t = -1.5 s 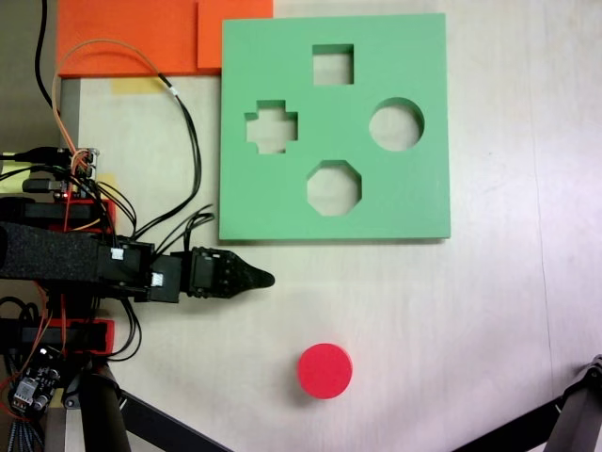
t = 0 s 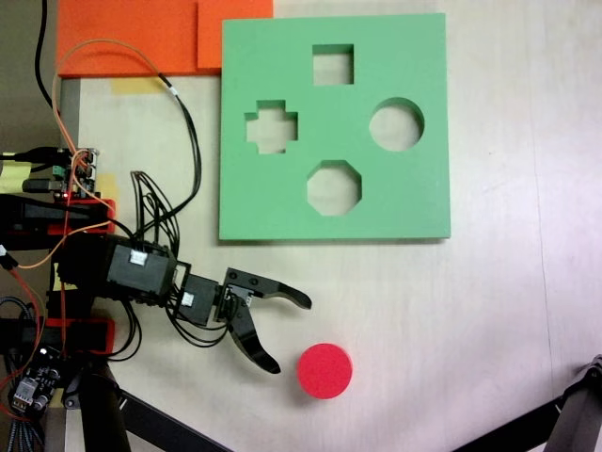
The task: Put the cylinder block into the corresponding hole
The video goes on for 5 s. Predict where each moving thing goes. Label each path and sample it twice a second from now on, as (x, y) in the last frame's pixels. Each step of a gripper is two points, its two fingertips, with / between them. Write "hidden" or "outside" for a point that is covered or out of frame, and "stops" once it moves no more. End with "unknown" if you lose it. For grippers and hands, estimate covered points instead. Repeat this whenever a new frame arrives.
red cylinder block: (325, 371) (325, 371) (332, 366) (344, 312) (356, 195) (373, 135) (395, 111) (400, 108) (399, 117) stops
gripper: (294, 370)/(307, 315) (322, 400)/(340, 346) (338, 413)/(357, 362) (352, 385)/(364, 338) (381, 250)/(371, 199) (417, 148)/(392, 108) (433, 132)/(407, 94) (435, 134)/(410, 96) (425, 152)/(395, 109) (341, 192)/(332, 191) (295, 257)/(274, 263)

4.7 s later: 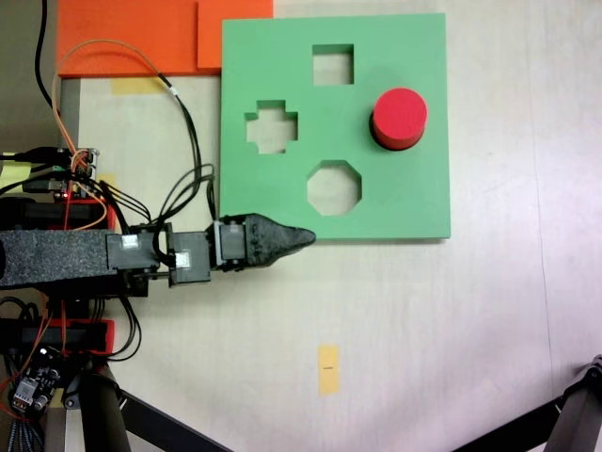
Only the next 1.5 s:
gripper: (325, 228)/(315, 236) (282, 261)/(265, 266) (273, 264)/(251, 269) (273, 264)/(251, 269)

